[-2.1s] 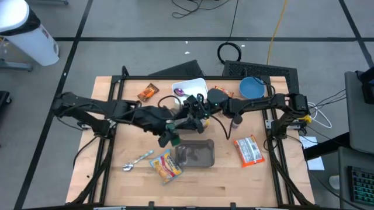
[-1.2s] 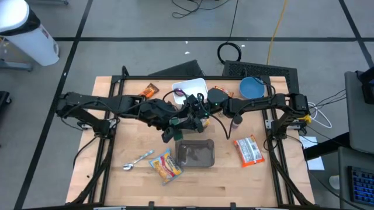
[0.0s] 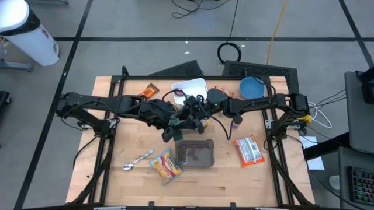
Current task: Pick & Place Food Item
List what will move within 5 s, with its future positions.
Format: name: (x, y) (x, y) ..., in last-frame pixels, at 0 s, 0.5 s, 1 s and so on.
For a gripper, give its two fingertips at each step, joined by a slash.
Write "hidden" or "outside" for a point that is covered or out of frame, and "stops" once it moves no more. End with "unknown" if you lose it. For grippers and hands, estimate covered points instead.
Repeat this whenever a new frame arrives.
green-capped spice bottle: (176, 130) (176, 130) (181, 122) (187, 113) (189, 118) (190, 119) (186, 118) (185, 126) (184, 137) (183, 143) (184, 149)
robot's left gripper: (177, 123)/(182, 132) (175, 121)/(181, 132) (162, 117)/(168, 127) (145, 97)/(153, 108) (146, 109)/(156, 118) (156, 113)/(163, 124) (160, 115)/(166, 127) (160, 118)/(163, 129) (158, 122)/(159, 131) (158, 121)/(160, 130) (156, 113)/(161, 120)
robot's right gripper: (175, 128)/(173, 123) (175, 128)/(173, 123) (180, 120)/(178, 114) (187, 107)/(187, 100) (187, 116)/(188, 110) (189, 118)/(191, 111) (186, 114)/(189, 108) (183, 125)/(186, 118) (182, 137)/(184, 130) (180, 145)/(181, 138) (181, 152)/(181, 143)

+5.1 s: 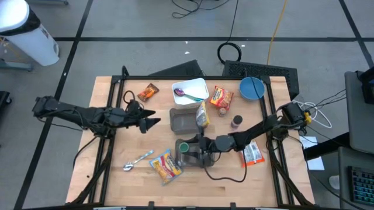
robot's left gripper: (157, 112)/(161, 119) (161, 113)/(167, 120) (165, 115)/(170, 123) (165, 115)/(170, 123) (165, 115)/(170, 123) (165, 115)/(170, 123) (165, 115)/(170, 123) (165, 115)/(169, 124) (149, 110)/(152, 119) (138, 117)/(141, 126) (128, 142)/(133, 152)
robot's right gripper: (183, 152)/(183, 144) (184, 154)/(184, 146) (180, 153)/(180, 145) (180, 150)/(180, 142) (179, 149)/(180, 142) (179, 151)/(180, 141) (179, 151)/(180, 141) (181, 149)/(181, 139) (192, 132)/(194, 120) (207, 116)/(210, 108) (193, 123)/(197, 116)

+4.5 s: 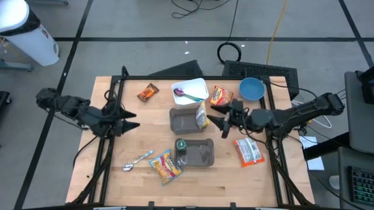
robot's left gripper: (138, 116)/(141, 125) (129, 140)/(134, 151) (118, 147)/(124, 160) (123, 159)/(128, 166) (131, 177)/(134, 180) (130, 166)/(135, 170) (131, 157)/(136, 166) (129, 158)/(133, 165) (132, 159)/(135, 164) stops
robot's right gripper: (207, 115)/(211, 107) (194, 123)/(198, 115) (190, 124)/(194, 116) (190, 136)/(191, 127) (193, 147)/(191, 137) (193, 149)/(192, 139) (192, 144)/(191, 134) (191, 139)/(191, 130) (191, 137)/(191, 128) stops

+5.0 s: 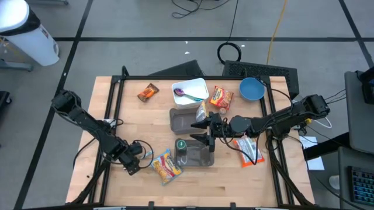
silver spoon with light blue handle: (138, 161) (138, 160) (137, 159) (136, 156) (140, 150) (152, 143) (163, 140) (172, 135) stops
robot's left gripper: (132, 159)/(134, 163) (132, 160)/(134, 163) (132, 161)/(133, 162) (133, 157)/(133, 158) (137, 155)/(137, 155) (145, 148)/(145, 148) (160, 145)/(160, 145) (168, 139)/(168, 139) stops
robot's right gripper: (190, 135)/(191, 126) (190, 135)/(191, 126) (190, 135)/(191, 126) (190, 134)/(191, 125) (185, 141)/(184, 128) (181, 145)/(178, 132) (180, 143)/(178, 131) (182, 143)/(180, 132) (182, 138)/(181, 132) (182, 134)/(181, 129) (182, 133)/(181, 132)

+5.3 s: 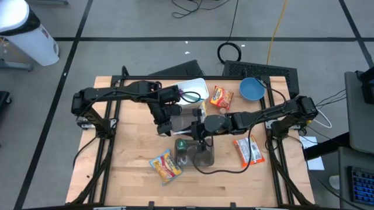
silver spoon with light blue handle: (174, 133) (174, 129) (178, 124) (181, 100) (189, 79) (187, 80) (179, 76) (177, 75) (176, 77) (174, 80) (173, 81)
robot's left gripper: (170, 136)/(170, 137) (171, 126)/(172, 130) (167, 98)/(166, 102) (142, 93)/(142, 99) (152, 105)/(151, 110) (163, 96)/(163, 100) (170, 88)/(172, 91) (163, 77)/(163, 81) (159, 73)/(158, 78) stops
robot's right gripper: (182, 131)/(182, 130) (182, 131)/(182, 130) (186, 125)/(186, 124) (187, 101)/(187, 100) (193, 81)/(193, 80) (193, 83)/(193, 83) (186, 76)/(186, 75) (186, 78)/(186, 77) (185, 83)/(185, 82) (184, 85)/(184, 84) (182, 87)/(182, 86)

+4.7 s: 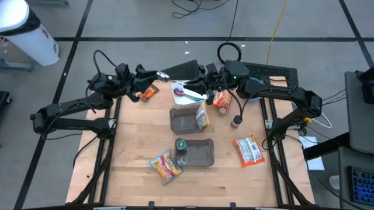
silver spoon with light blue handle: (174, 81) (172, 81) (171, 81) (173, 85) (176, 90) (185, 89) (191, 90) (191, 86) (191, 82) (191, 79) (198, 33)
robot's left gripper: (158, 72)/(156, 77) (162, 76)/(161, 79) (162, 78)/(162, 78) (162, 79)/(162, 79) (168, 85)/(168, 85) (179, 83)/(179, 84) (184, 83)/(184, 83) (183, 83)/(183, 84) (183, 77)/(182, 78) (171, 62)/(168, 65) (164, 57)/(161, 60)
robot's right gripper: (184, 86)/(184, 85) (182, 87)/(181, 86) (182, 87)/(181, 86) (182, 86)/(182, 83) (190, 86)/(187, 81) (188, 92)/(186, 87) (188, 94)/(186, 90) (188, 94)/(187, 92) (187, 92)/(187, 91) (189, 81)/(189, 81) (194, 38)/(194, 37)

